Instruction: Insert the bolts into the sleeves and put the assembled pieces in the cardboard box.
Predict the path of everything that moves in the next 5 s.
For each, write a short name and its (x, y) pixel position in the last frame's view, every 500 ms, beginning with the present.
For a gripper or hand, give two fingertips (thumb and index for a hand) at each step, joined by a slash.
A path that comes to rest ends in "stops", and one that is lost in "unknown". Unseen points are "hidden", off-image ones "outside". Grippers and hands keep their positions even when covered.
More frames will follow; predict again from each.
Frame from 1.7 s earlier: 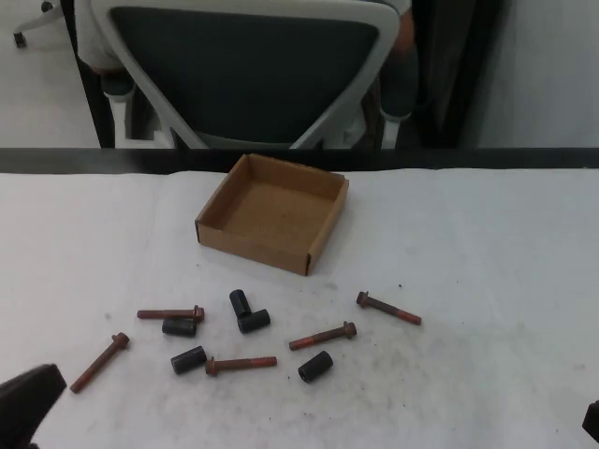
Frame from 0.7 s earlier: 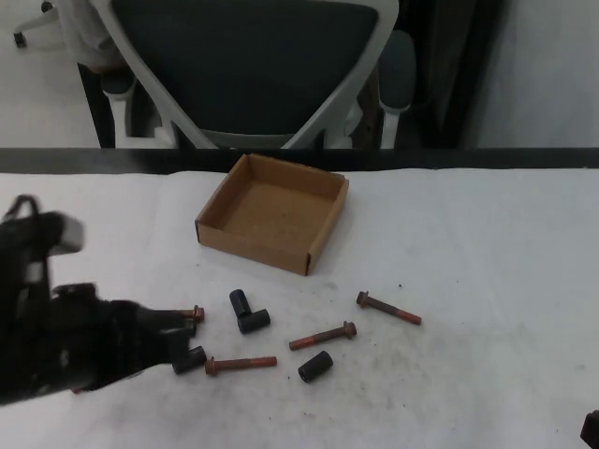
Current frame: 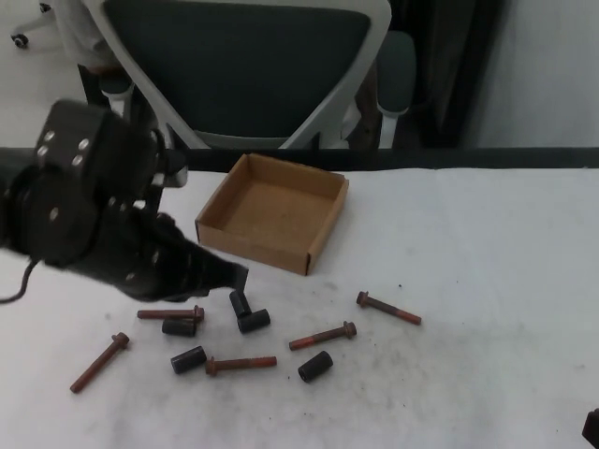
robot's left gripper: (205, 283)/(206, 283) (214, 284)/(248, 280) (263, 252)/(293, 244) (261, 250)/(291, 240) (224, 281)/(252, 271) (228, 282)/(257, 274) (223, 310)/(252, 302) (234, 300)/(258, 294) (237, 297)/(255, 297) (265, 278)/(284, 283) (278, 255)/(300, 262)
robot's right gripper: (597, 438)/(597, 438) outside outside outside outside outside outside outside (593, 445)/(594, 444) outside outside

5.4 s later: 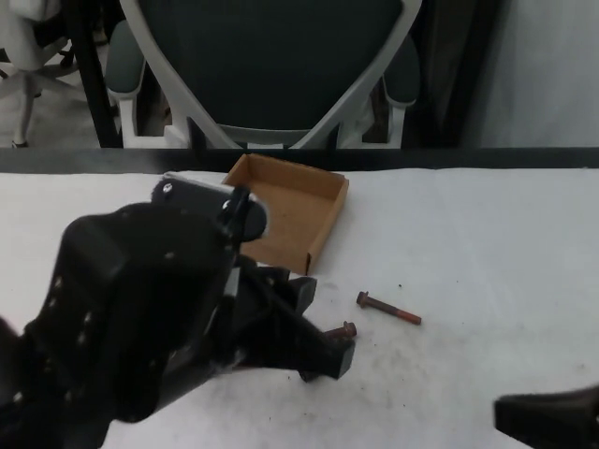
rusty bolt: (388, 308) (388, 308) (388, 308) (388, 308) (388, 308) (388, 308) (388, 308) (388, 308) (388, 308) (395, 302) (413, 286)
robot's left gripper: (286, 279)/(309, 288) (271, 299)/(293, 311) (285, 280)/(304, 299) (273, 319)/(291, 338) (278, 337)/(295, 358) (279, 335)/(295, 356) (280, 333)/(296, 355) (280, 333)/(296, 355) (280, 333)/(296, 355) (269, 349)/(286, 371) (269, 372)/(285, 398)
robot's right gripper: (499, 422)/(499, 422) (434, 391)/(434, 391) (386, 320)/(401, 303) (404, 335)/(422, 307) (391, 306)/(406, 280) (394, 320)/(408, 291) (377, 323)/(389, 295) (368, 318)/(381, 291) (373, 320)/(380, 303) (380, 314)/(388, 297) (401, 290)/(416, 273)

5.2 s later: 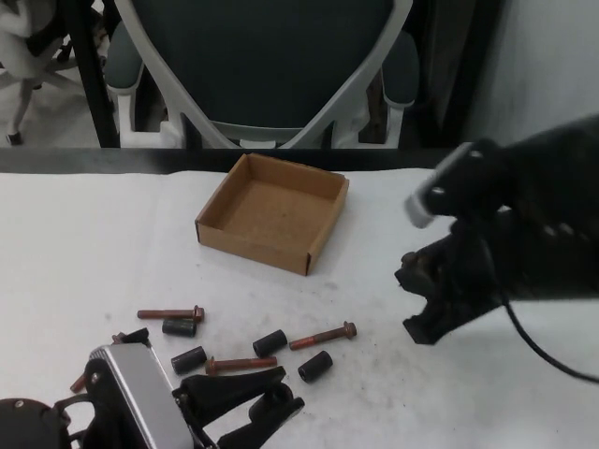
black sleeve: (271, 403) (285, 420) (294, 412) (301, 402) (308, 398) (315, 394) (317, 379) (318, 365) (316, 363) (294, 278) (280, 182)
rusty bolt: (420, 280) (409, 292) (371, 317) (354, 333) (343, 340) (332, 347) (329, 351) (328, 354) (316, 365) (294, 280) (280, 185)
robot's left gripper: (278, 380)/(293, 408) (292, 395)/(306, 425) (298, 388)/(313, 417) (305, 378)/(320, 408) (319, 376)/(334, 406) (323, 372)/(338, 402) (323, 373)/(338, 402) (319, 347)/(336, 375) (314, 341)/(331, 369) (288, 263)/(308, 279) (271, 174)/(291, 180)
robot's right gripper: (407, 287)/(424, 270) (401, 286)/(422, 266) (360, 317)/(380, 290) (346, 330)/(365, 299) (320, 347)/(337, 315) (319, 347)/(337, 315) (323, 356)/(340, 324) (322, 352)/(339, 320) (313, 386)/(348, 327) outside outside

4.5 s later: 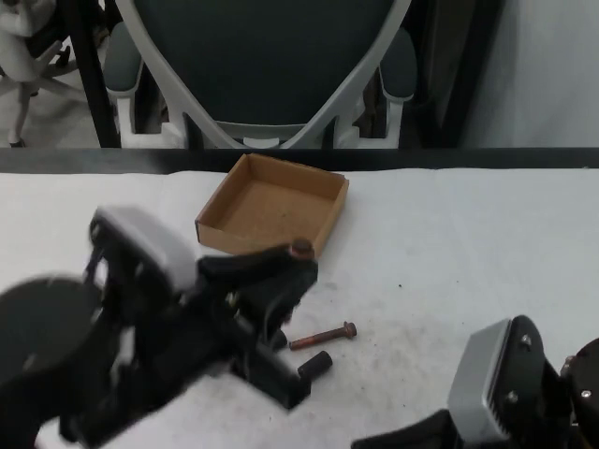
black sleeve: (294, 278) (280, 182) hidden (262, 207) (244, 219) (247, 218) (249, 217) hidden (251, 215) stops
rusty bolt: (294, 280) (280, 185) (290, 178) (262, 208) (244, 219) (246, 218) (248, 218) hidden (250, 216) stops
robot's left gripper: (288, 263)/(308, 279) (271, 174)/(291, 180) (294, 157)/(311, 162) (265, 193)/(280, 198) (245, 195)/(265, 204) (240, 182)/(267, 192) (254, 162)/(282, 170) (249, 198)/(279, 206) (225, 250)/(255, 257) (203, 269)/(232, 279) (201, 263)/(230, 273)
robot's right gripper: outside outside outside (377, 424)/(377, 424) (336, 417)/(346, 392) (328, 369)/(350, 343) (351, 351)/(373, 328) (361, 349)/(384, 329) (319, 311)/(351, 311) (303, 307)/(335, 311) (358, 377)/(369, 346)

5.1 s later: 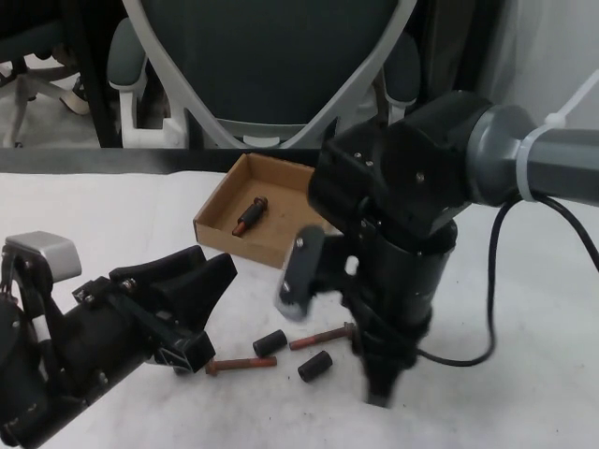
black sleeve: (315, 367) (315, 367) (315, 367) (315, 367) (315, 367) (316, 370) (322, 380) (314, 382) hidden hidden hidden
robot's left gripper: (201, 263)/(230, 273) (199, 272)/(229, 287) (193, 309)/(220, 330) (186, 303)/(214, 323) (186, 303)/(214, 323) (186, 303)/(214, 323) (187, 302)/(214, 321) (174, 346)/(198, 357) (137, 329)/(163, 339) (84, 313)/(110, 327) (94, 342)/(119, 354)
robot's right gripper: (391, 373)/(392, 339) (390, 353)/(371, 318) (343, 350)/(323, 309) (334, 382)/(312, 342) (330, 390)/(312, 355) (333, 396)/(318, 370) (333, 395)/(327, 375) (318, 398)/(315, 377) outside/(281, 432) outside outside

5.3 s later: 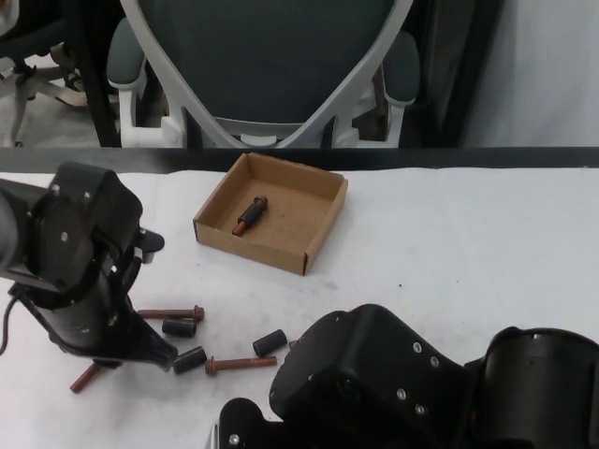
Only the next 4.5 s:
black sleeve: hidden hidden hidden (291, 446) (290, 434) (277, 422) (266, 419) (260, 420) (255, 420) (250, 421)
rusty bolt: (100, 362) (107, 364) (134, 352) (154, 310) (157, 288) (195, 325) (227, 355) (236, 366) (246, 377) (249, 382)
black sleeve: (270, 343) (270, 343) (270, 343) (270, 343) (270, 343) (270, 343) (263, 335) (252, 322) (241, 309) (239, 307)
rusty bolt: (171, 314) (171, 314) (171, 314) (171, 314) (189, 293) (200, 279) stops
black sleeve: (179, 327) (179, 327) (179, 327) (180, 326) hidden (211, 289) stops
rusty bolt: (323, 337) (323, 337) (323, 337) (323, 337) (323, 337) (323, 337) (299, 339) (259, 344) (219, 348) (211, 349)
human hand: outside outside outside (190, 339)/(199, 311) (202, 355)/(222, 327) (212, 382)/(225, 352) (172, 359)/(179, 330) (103, 303)/(118, 275) (34, 246)/(56, 221) outside
robot's left gripper: (98, 345)/(123, 357) (113, 355)/(121, 359) (133, 348)/(143, 351) (158, 282)/(168, 284) (143, 270)/(152, 277) (207, 318)/(214, 329) (221, 336)/(229, 349) (248, 365)/(256, 381) stops
robot's right gripper: outside outside outside outside (290, 444)/(302, 416) (271, 443)/(282, 415) (255, 445)/(265, 415) (246, 447)/(256, 416) (243, 439)/(253, 407) (236, 443)/(245, 411)

